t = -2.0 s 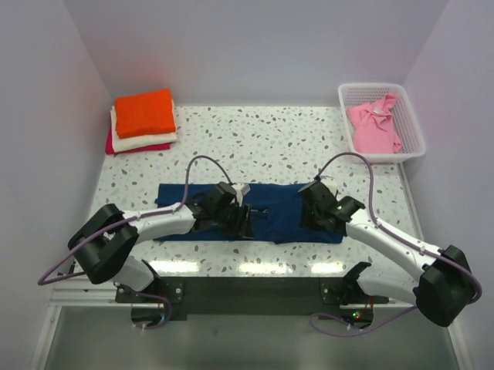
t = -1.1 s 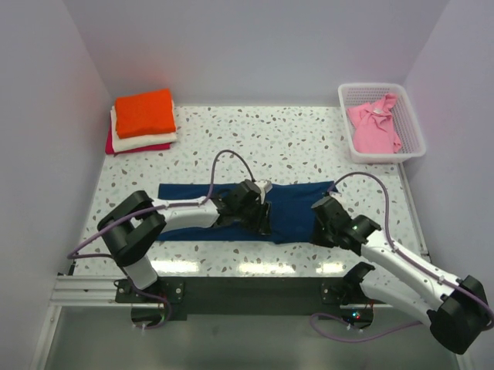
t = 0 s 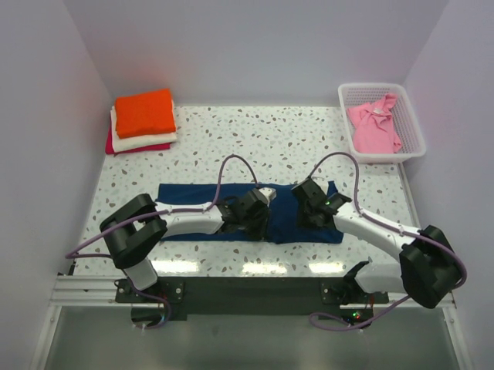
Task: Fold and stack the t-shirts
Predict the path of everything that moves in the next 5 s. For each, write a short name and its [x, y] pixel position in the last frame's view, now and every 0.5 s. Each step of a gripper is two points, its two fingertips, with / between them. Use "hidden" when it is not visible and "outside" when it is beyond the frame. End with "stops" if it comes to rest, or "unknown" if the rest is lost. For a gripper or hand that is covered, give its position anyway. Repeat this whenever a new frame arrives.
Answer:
robot's left gripper: [265, 237]/[267, 238] [265, 237]/[267, 238] [264, 236]/[264, 236] [263, 236]/[264, 236] [263, 236]/[264, 236] [263, 236]/[264, 236] [263, 236]/[264, 236] [263, 236]/[263, 236] [264, 235]/[264, 235] [261, 227]/[261, 227] [257, 221]/[262, 220]
robot's right gripper: [298, 224]/[304, 225] [304, 230]/[305, 230] [308, 232]/[311, 232] [297, 227]/[308, 229] [294, 226]/[302, 227] [299, 226]/[299, 226] [293, 227]/[304, 229] [296, 235]/[300, 235] [303, 229]/[303, 229] [298, 212]/[298, 212] [297, 201]/[297, 201]

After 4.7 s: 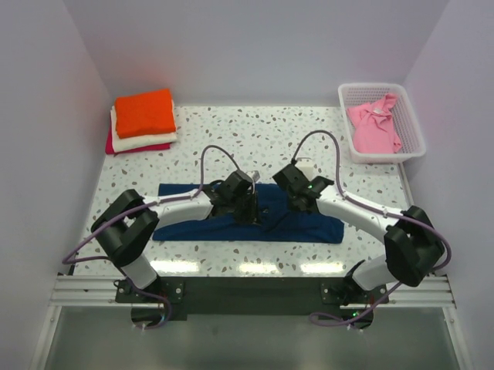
navy blue t-shirt: [249, 213] [249, 213] [249, 213] [249, 213] [249, 213] [249, 211] [249, 208] [249, 210] [249, 212] [255, 203] [254, 203]
robot's left gripper: [259, 223]/[261, 223] [256, 215]/[262, 215] [258, 215]/[263, 216] [269, 223]/[272, 224] [267, 223]/[270, 224] [231, 212]/[236, 213] [222, 214]/[226, 214] [237, 225]/[241, 225] [267, 227]/[274, 226] [241, 211]/[250, 212] [217, 237]/[224, 238]
robot's right gripper: [297, 205]/[297, 205] [297, 198]/[298, 198] [291, 192]/[305, 193] [299, 202]/[314, 205] [299, 219]/[313, 222] [299, 213]/[313, 217] [286, 186]/[300, 188] [271, 166]/[284, 167] [252, 149]/[266, 149] [270, 143]/[286, 145] [278, 167]/[292, 169]

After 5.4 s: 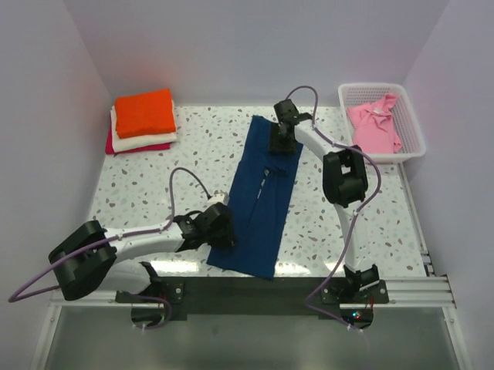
navy blue t-shirt: [258, 197] [264, 190] [267, 187] stops
robot's left gripper: [229, 241]/[236, 241] [250, 235]/[256, 234] [251, 229]/[258, 228] [243, 223]/[250, 222] [230, 226]/[241, 225] [235, 239]/[243, 239] [254, 250]/[259, 251] [266, 253]/[271, 255] [264, 252]/[269, 254] [234, 244]/[246, 246] [227, 259]/[237, 260]
robot's right gripper: [273, 153]/[285, 154] [267, 140]/[282, 141] [278, 142]/[286, 142] [276, 161]/[280, 161] [274, 160]/[283, 162] [297, 191]/[307, 193] [309, 220]/[318, 223] [307, 230]/[317, 233] [301, 247]/[310, 249] [298, 259]/[307, 263] [295, 254]/[304, 258]

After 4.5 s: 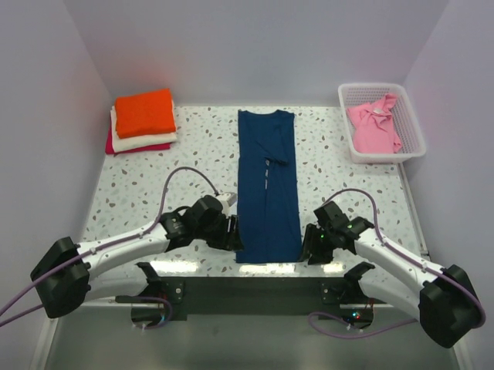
navy blue t-shirt: [268, 187] [268, 187] [268, 187] [267, 189] [265, 192] [265, 184] [265, 176] [265, 172] [265, 168] [265, 165] [265, 163]
robot's left gripper: [232, 246]/[243, 248] [228, 260]/[237, 260] [238, 259]/[245, 259] [240, 259]/[240, 259] [235, 264]/[235, 264] [241, 239]/[241, 239] [246, 207]/[246, 207] [245, 188]/[245, 188] [244, 176]/[244, 176] [245, 170]/[245, 170] [243, 168]/[243, 168]
robot's right gripper: [298, 259]/[307, 262] [295, 254]/[303, 257] [294, 254]/[300, 256] [295, 256]/[295, 256] [290, 263]/[290, 263] [283, 235]/[283, 235] [281, 209]/[281, 209] [284, 190]/[284, 190] [286, 181]/[286, 181] [287, 177]/[287, 177] [289, 173]/[289, 173]

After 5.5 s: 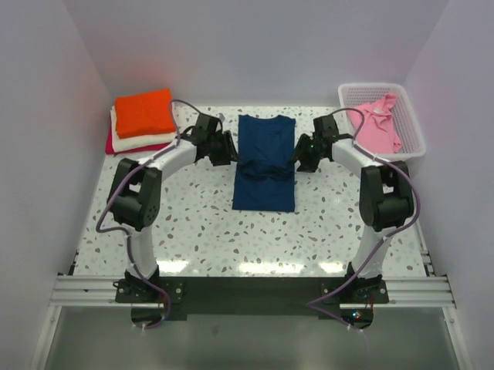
robot's left gripper: [232, 163]/[240, 160] [245, 184]/[248, 184] [254, 176]/[257, 175] [250, 164]/[252, 164] [248, 160]/[251, 159] [248, 165]/[250, 165] [242, 167]/[244, 167] [240, 166]/[241, 166] [235, 164]/[238, 163] [231, 166]/[239, 164] [239, 200]/[245, 198]
robot's right gripper: [288, 163]/[297, 169] [279, 176]/[284, 177] [280, 184]/[283, 184] [278, 180]/[283, 181] [276, 161]/[281, 162] [281, 158]/[287, 159] [285, 170]/[291, 171] [288, 167]/[294, 169] [292, 159]/[299, 161] [292, 170]/[299, 172] [288, 199]/[294, 201]

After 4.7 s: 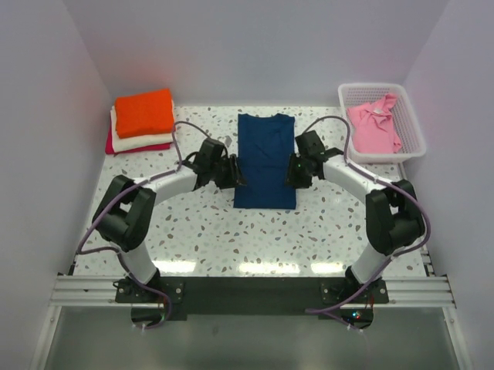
navy blue t-shirt: [266, 162] [266, 163] [263, 163] [263, 163] [263, 165] [261, 172] [262, 190] [263, 196] stops
robot's left gripper: [239, 185]/[246, 183] [239, 201]/[245, 199] [232, 203]/[240, 201] [225, 207]/[235, 205] [230, 202]/[237, 200] [232, 207]/[232, 207] [223, 238]/[224, 238] [230, 213]/[232, 213] [243, 200]/[243, 200] [236, 196]/[236, 196] [234, 194]/[234, 194]
robot's right gripper: [285, 185]/[292, 186] [289, 204]/[296, 206] [290, 204]/[296, 206] [289, 204]/[297, 206] [287, 205]/[294, 207] [288, 210]/[288, 210] [294, 237]/[295, 237] [294, 217]/[302, 219] [279, 192]/[283, 192] [285, 193]/[288, 194] [285, 190]/[287, 191]

